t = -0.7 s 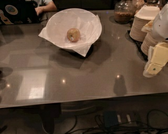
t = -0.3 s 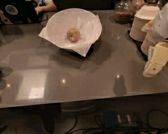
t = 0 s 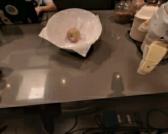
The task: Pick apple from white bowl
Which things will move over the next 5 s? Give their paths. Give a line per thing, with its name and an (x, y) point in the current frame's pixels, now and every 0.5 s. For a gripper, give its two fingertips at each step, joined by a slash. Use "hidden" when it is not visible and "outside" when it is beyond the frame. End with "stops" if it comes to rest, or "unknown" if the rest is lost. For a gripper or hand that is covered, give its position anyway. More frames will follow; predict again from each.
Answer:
robot gripper: (142, 73)/(139, 71) (129, 65)/(126, 63) (114, 56)/(112, 54) (100, 47)/(98, 45) (85, 38)/(83, 36) (75, 35)/(73, 33) (72, 36)/(71, 33) (68, 37)/(69, 32) (68, 38)/(69, 31) (69, 40)/(69, 31) (70, 41)/(70, 32)

